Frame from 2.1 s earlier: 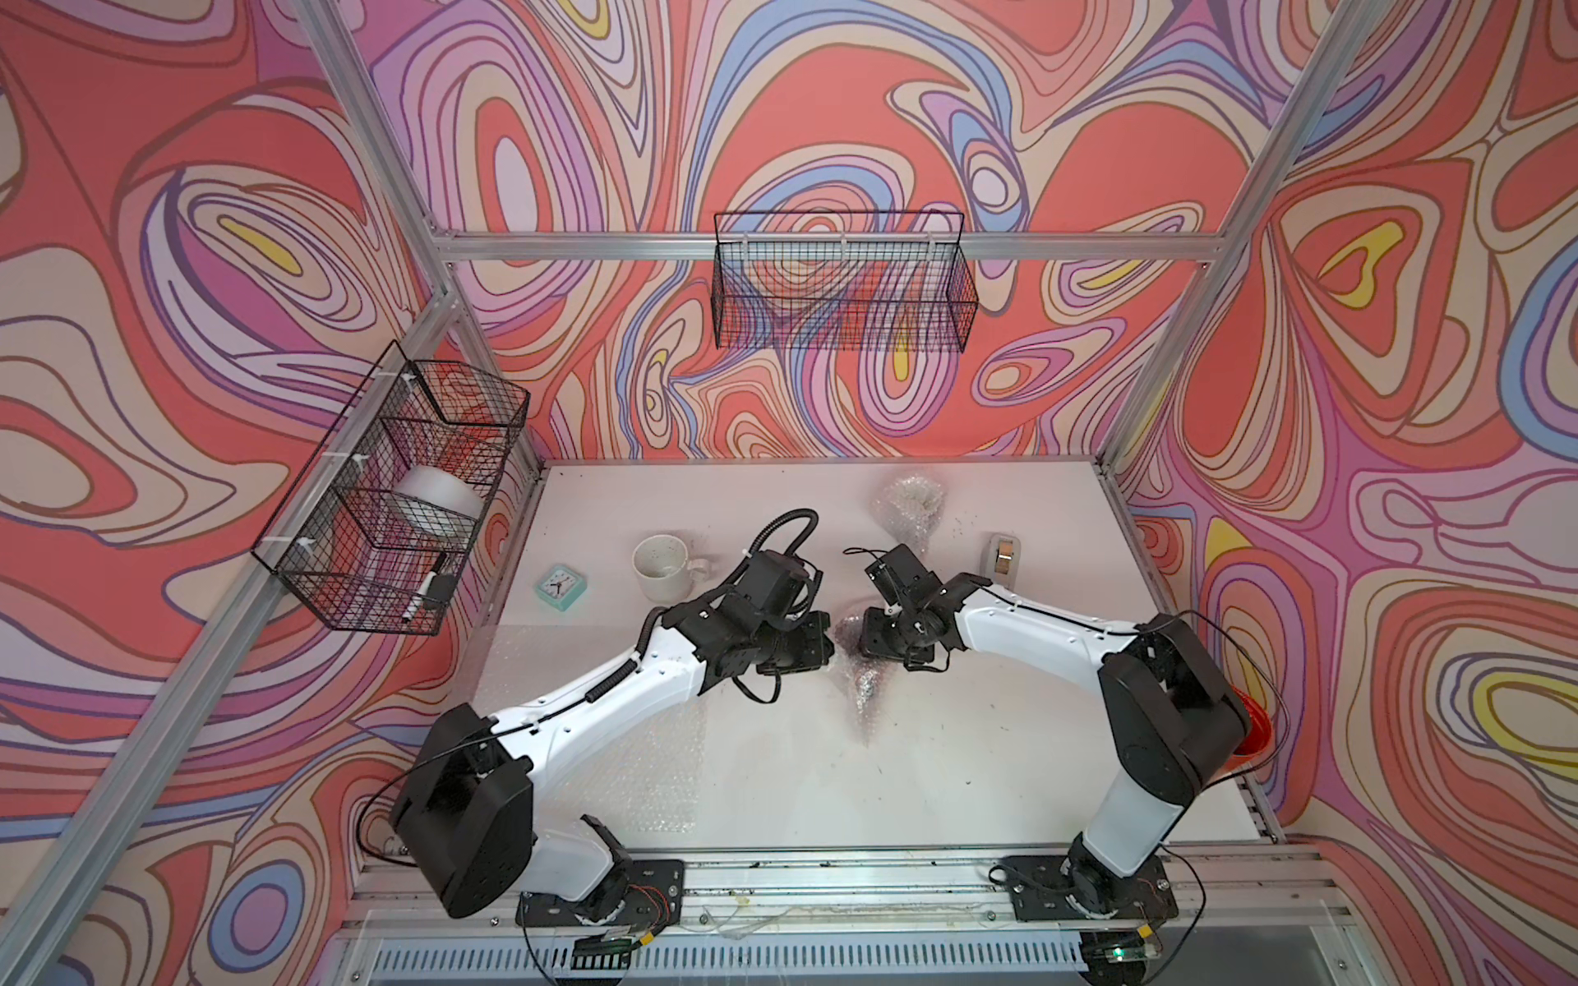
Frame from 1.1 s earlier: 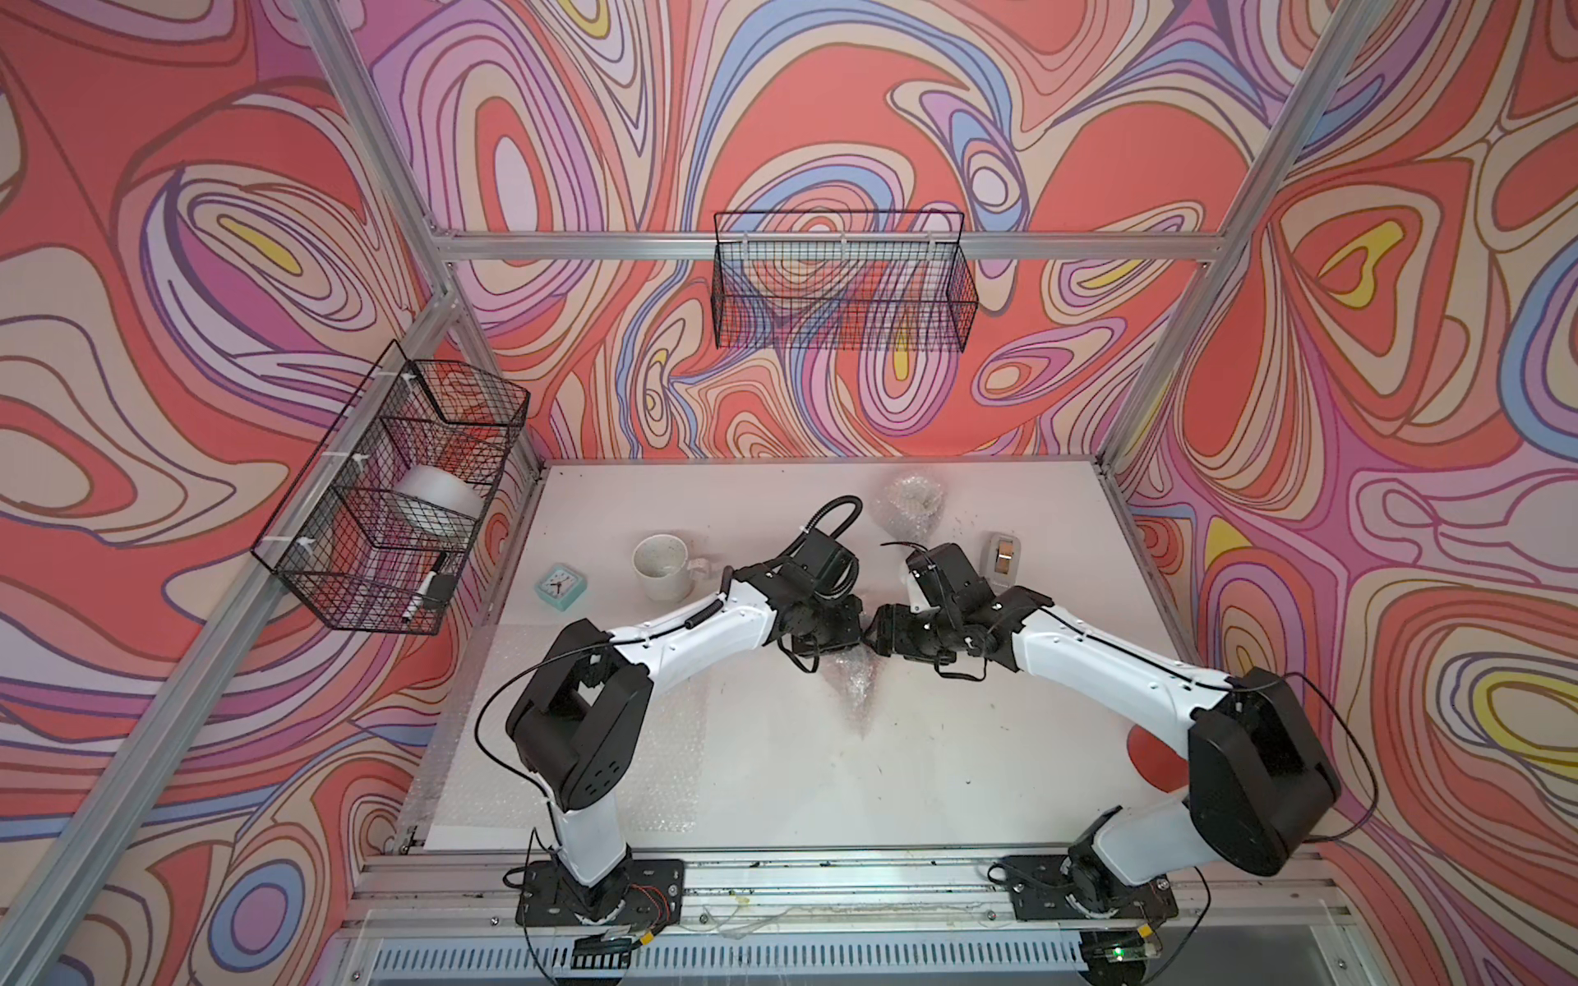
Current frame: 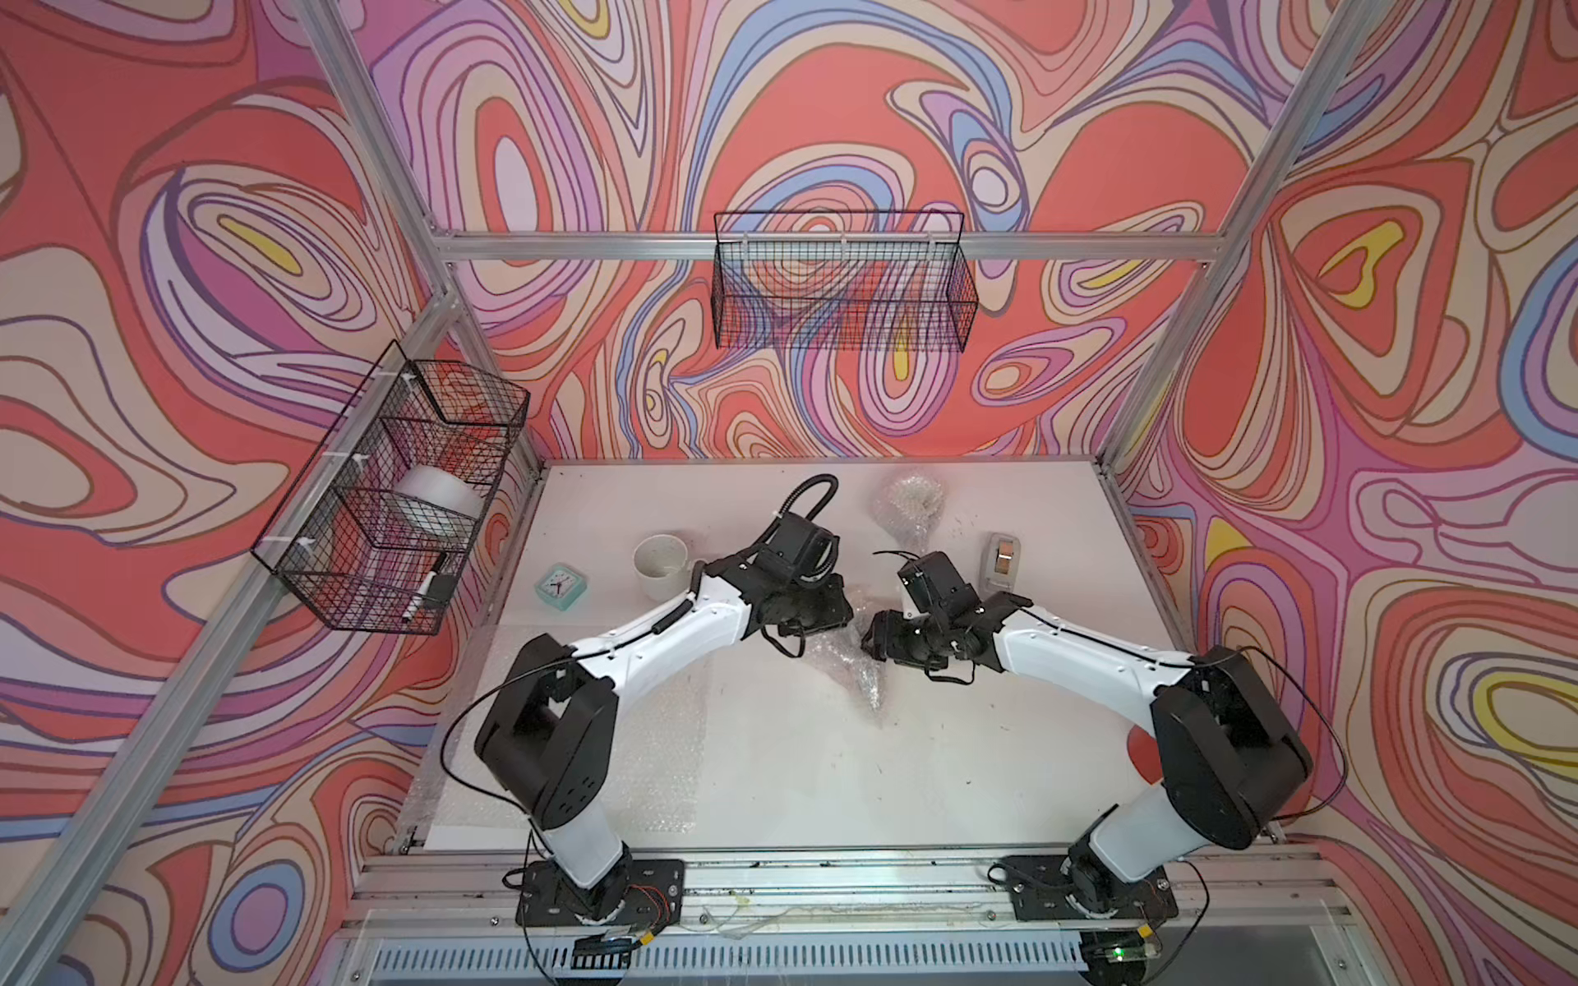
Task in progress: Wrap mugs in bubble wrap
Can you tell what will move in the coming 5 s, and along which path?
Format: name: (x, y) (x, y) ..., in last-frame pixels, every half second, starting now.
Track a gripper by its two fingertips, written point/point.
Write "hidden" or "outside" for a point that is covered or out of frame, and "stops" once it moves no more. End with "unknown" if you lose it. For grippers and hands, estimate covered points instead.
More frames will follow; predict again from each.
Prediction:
robot's left gripper: (838, 619)/(853, 615) (788, 642)/(822, 640) (802, 631)/(828, 629) (824, 619)/(824, 619) (846, 624)/(846, 624) (856, 627)/(856, 627) (857, 628)/(858, 628) (855, 628)/(857, 628) (801, 599)/(829, 595) (801, 632)/(831, 629) (805, 641)/(841, 635)

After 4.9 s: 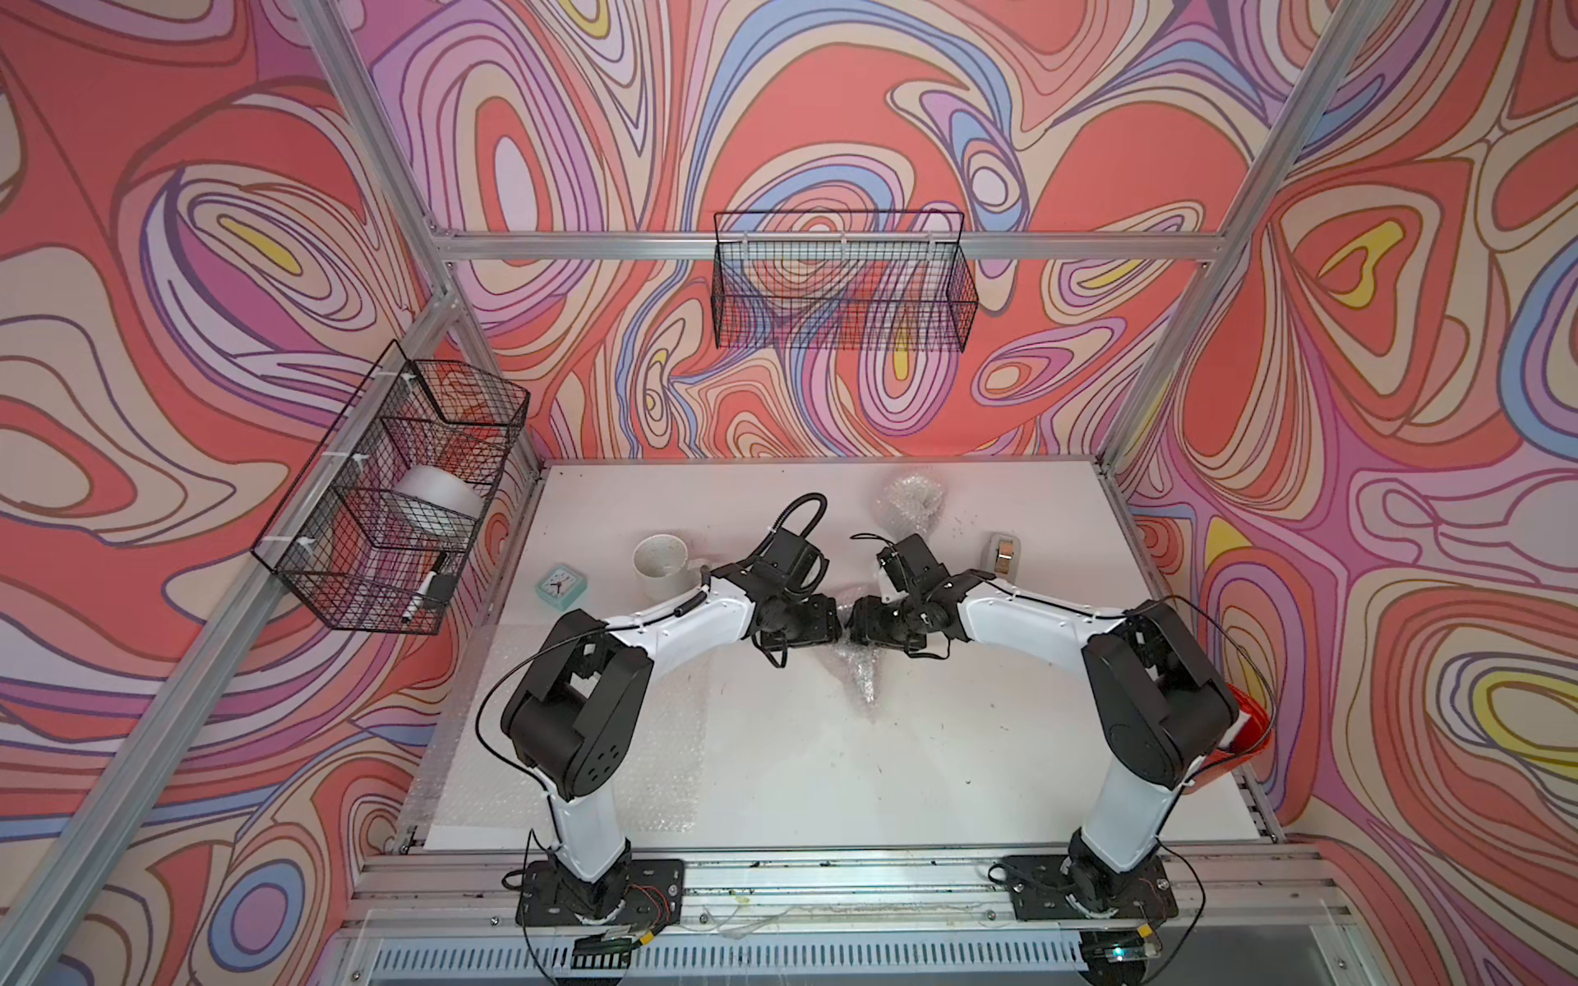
robot's right gripper: (845, 633)/(874, 638) (853, 621)/(888, 629) (987, 562)/(1010, 580) (1011, 562)/(1023, 576) (1002, 567)/(1012, 580) (997, 564)/(1006, 578) (998, 566)/(1002, 576) (998, 572)/(998, 573) (1002, 563)/(1002, 563) (1000, 584)/(1000, 584) (991, 610)/(991, 611)

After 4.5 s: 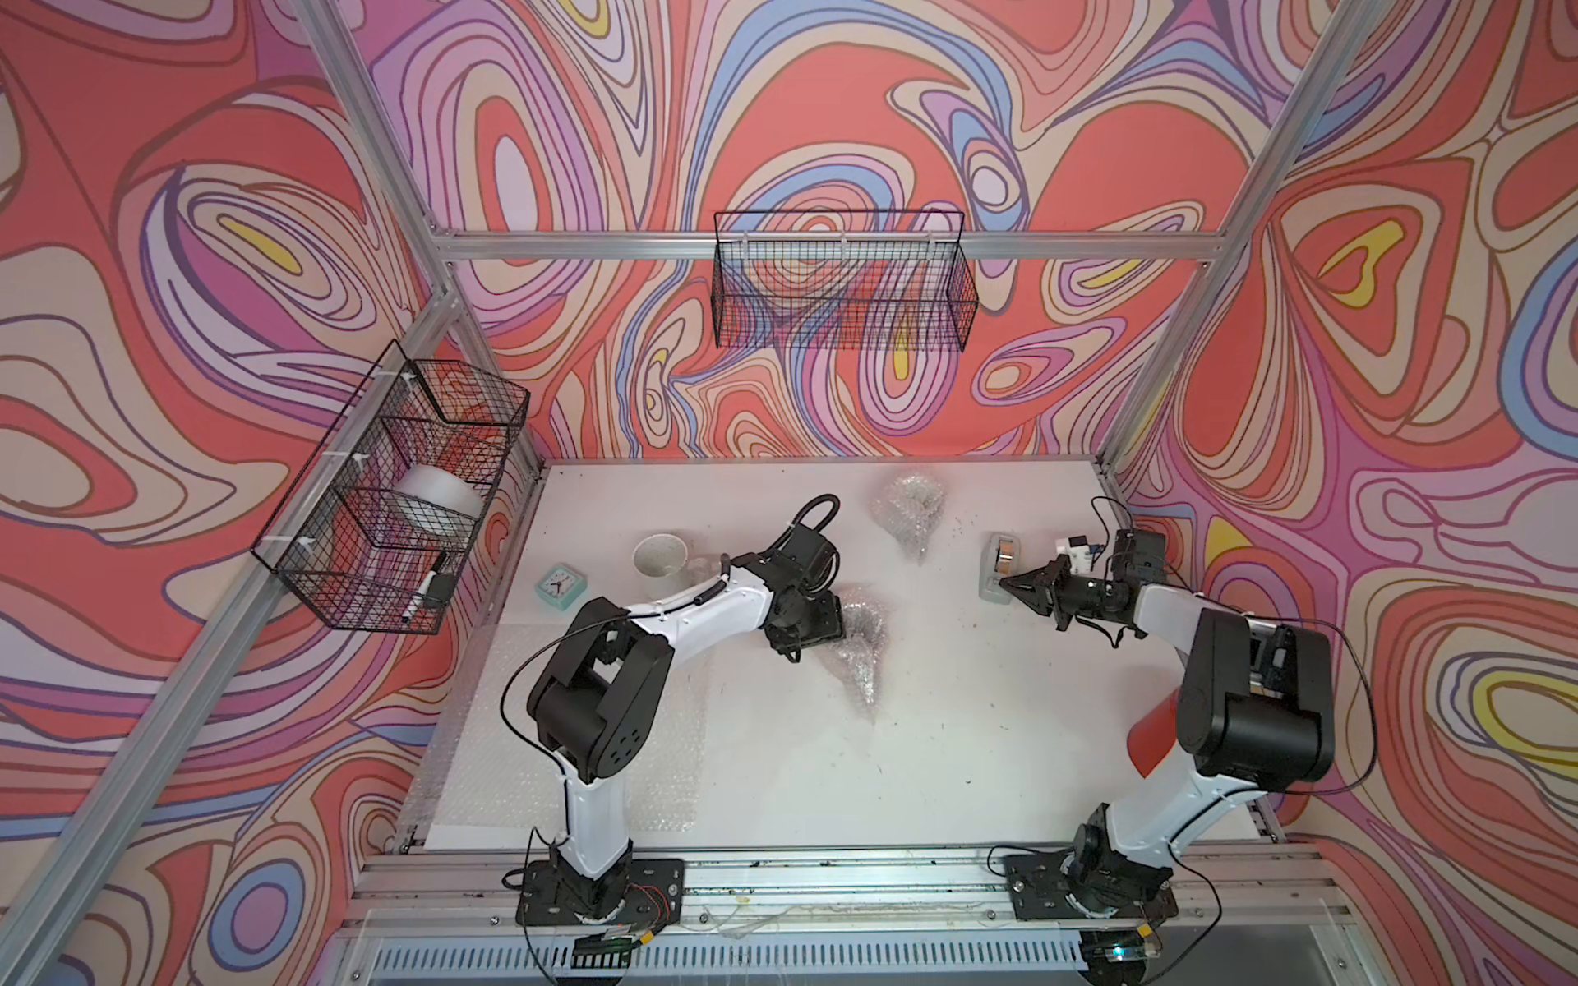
robot's right gripper: (1000, 584)/(1000, 584) (991, 610)/(991, 611) (997, 633)/(997, 634) (1002, 641)/(1003, 642) (1000, 607)/(1000, 608) (884, 599)/(884, 599) (862, 605)/(863, 605) (861, 631)/(862, 632) (857, 642)/(857, 643) (857, 644)/(858, 645) (854, 630)/(867, 635)

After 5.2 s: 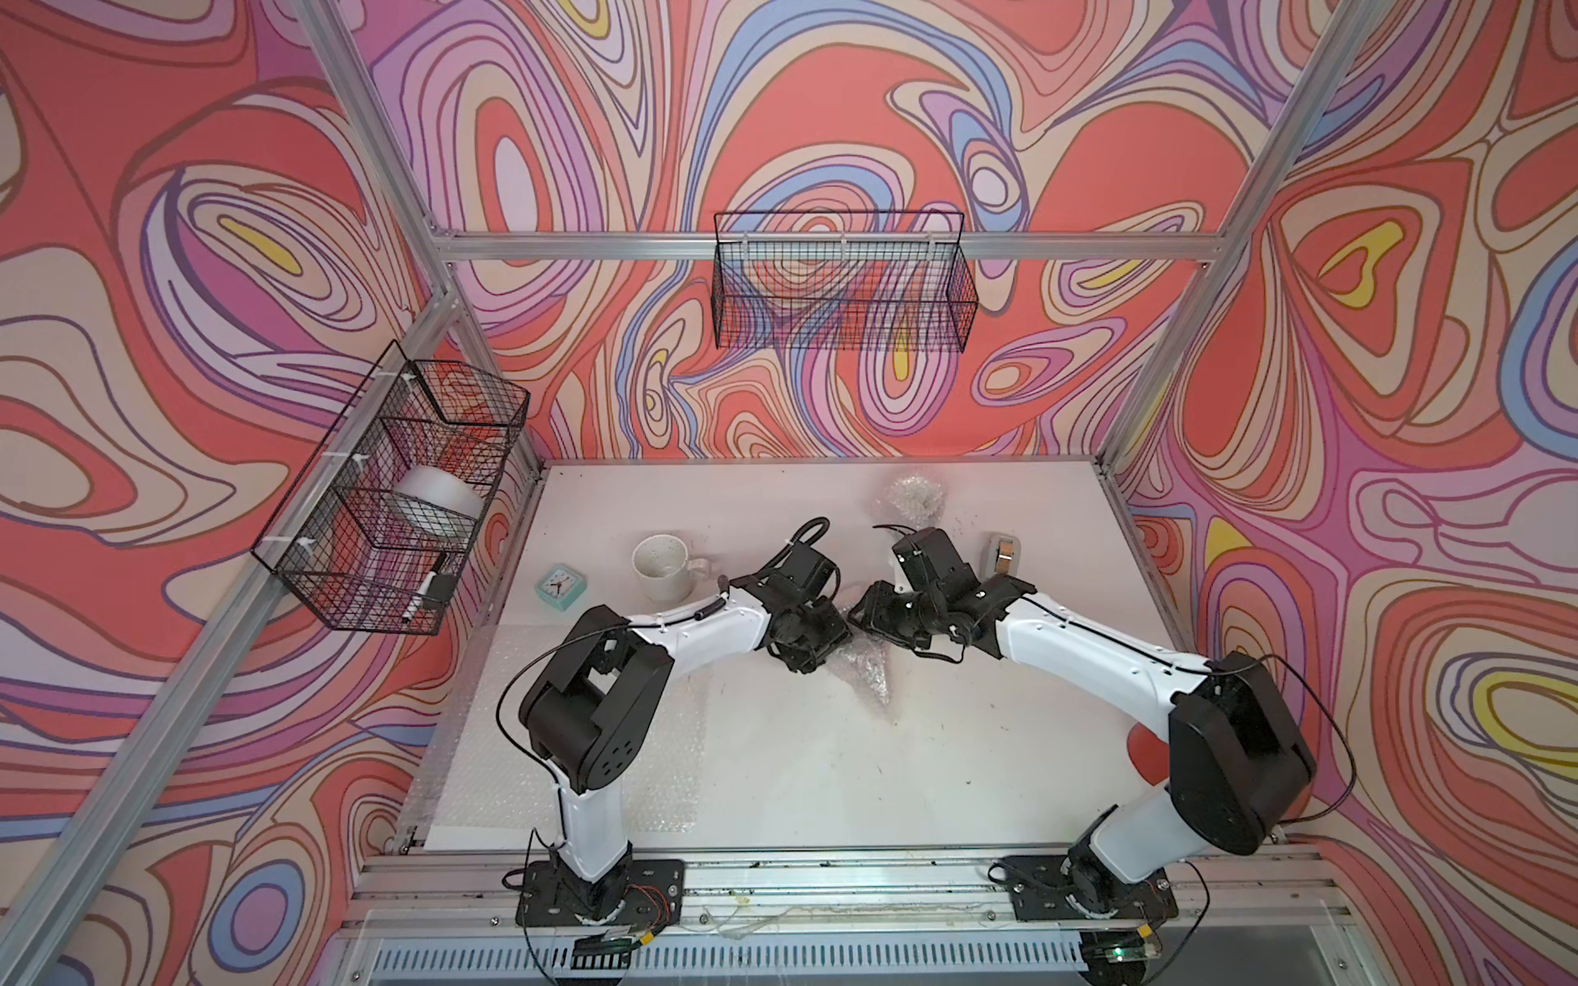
robot's right gripper: (849, 617)/(869, 626) (863, 606)/(864, 606) (858, 642)/(860, 642) (859, 606)/(860, 607) (857, 600)/(858, 600) (858, 596)/(859, 596) (859, 594)/(860, 594) (897, 587)/(898, 587) (862, 635)/(863, 636) (855, 651)/(856, 651) (857, 656)/(857, 657)

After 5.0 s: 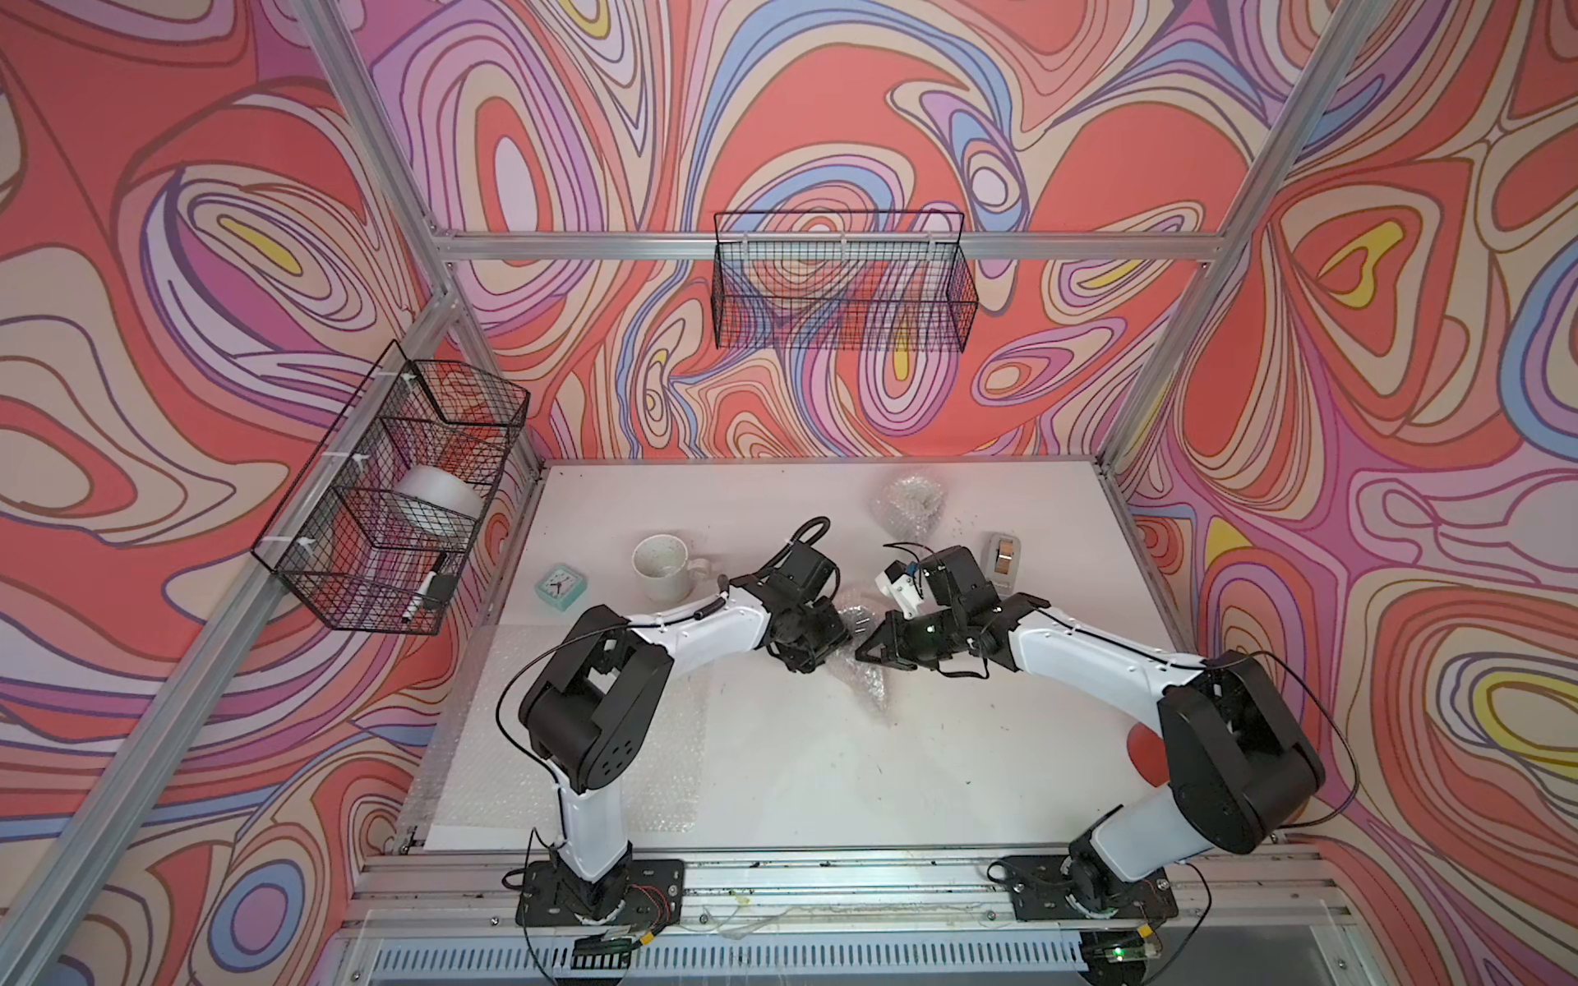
bubble-wrapped pinkish mug: (858, 643) (858, 641) (858, 638) (858, 637) (852, 628) (830, 581) (821, 526) (836, 522) (838, 572) (845, 607) (844, 610)
robot's left gripper: (828, 658)/(849, 641) (828, 658)/(849, 641) (828, 658)/(849, 641) (828, 657)/(850, 641) (821, 655)/(849, 633) (738, 606)/(782, 572) (676, 626)/(729, 592) (715, 618)/(754, 597) (778, 602)/(808, 592) (794, 625)/(827, 616) (782, 639)/(827, 626)
robot's right gripper: (857, 657)/(857, 657) (854, 665)/(854, 665) (860, 676)/(861, 676) (869, 686)/(904, 679) (864, 676)/(878, 673) (838, 611)/(849, 610) (847, 545)/(858, 546) (842, 546)/(849, 546) (860, 622)/(868, 619) (864, 645)/(872, 641) (865, 648)/(872, 645)

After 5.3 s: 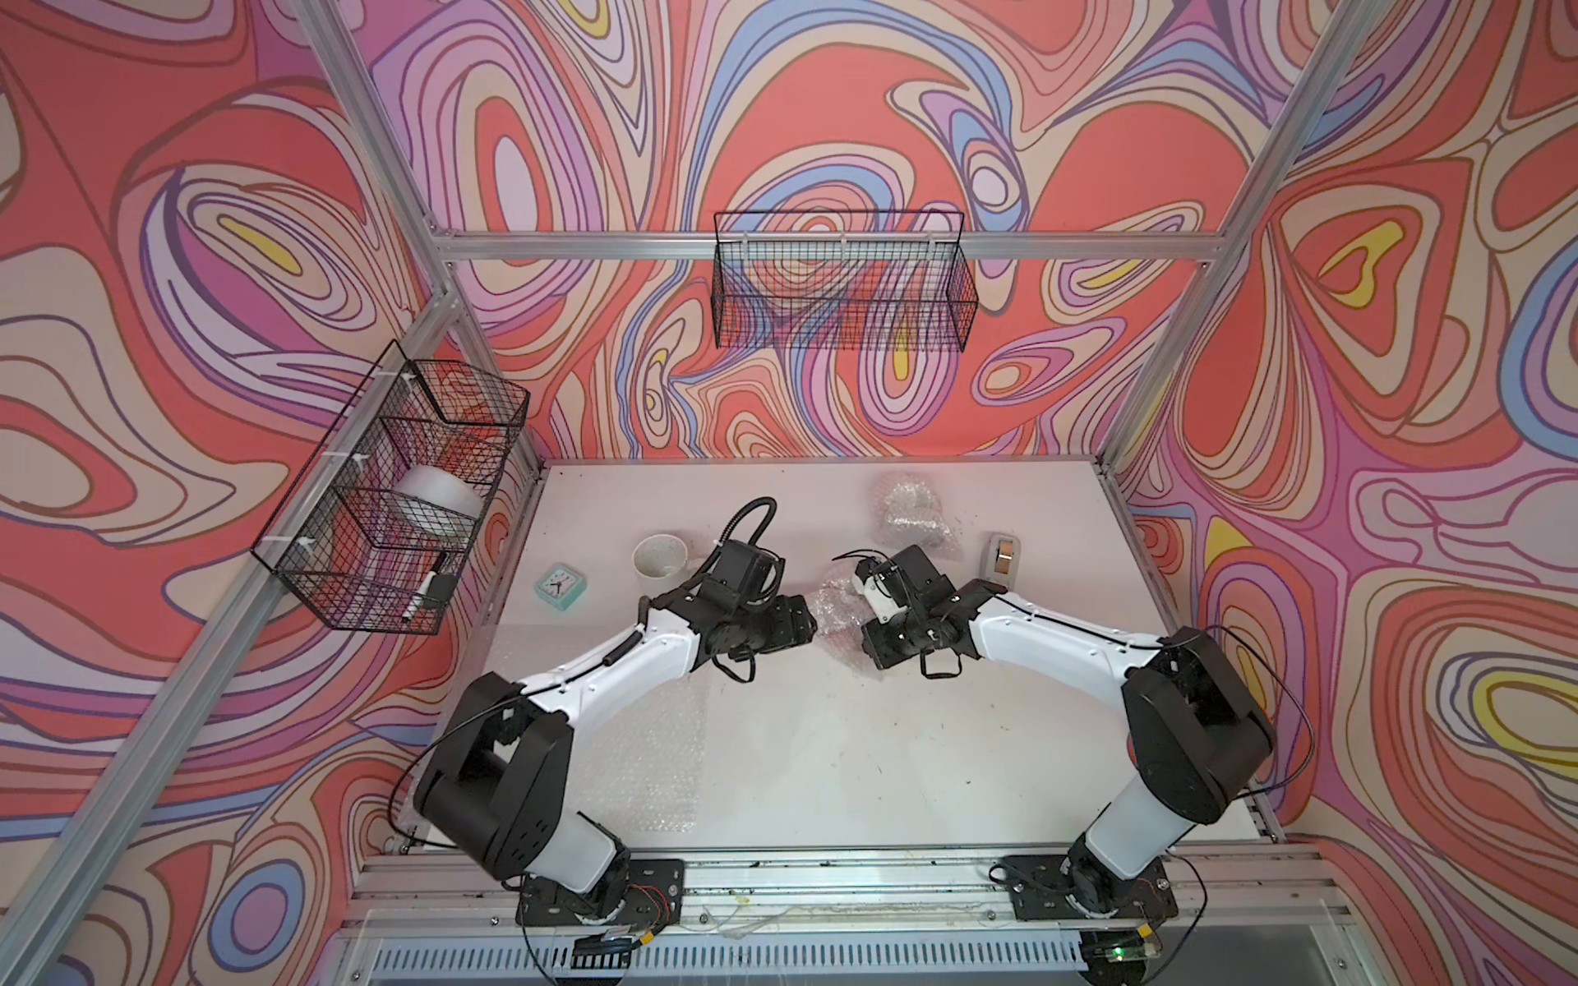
robot's left gripper: (773, 639)/(816, 626) (754, 626)/(788, 614) (779, 618)/(813, 606) (797, 612)/(831, 600) (797, 620)/(840, 609) (788, 640)/(838, 629) (791, 640)/(840, 629) (793, 637)/(842, 626) (786, 608)/(823, 598) (792, 619)/(823, 611) (816, 615)/(819, 615)
robot's right gripper: (864, 649)/(872, 646) (864, 649)/(871, 646) (863, 649)/(871, 646) (863, 649)/(870, 646) (863, 650)/(870, 647) (856, 659)/(875, 652) (851, 622)/(886, 618) stops

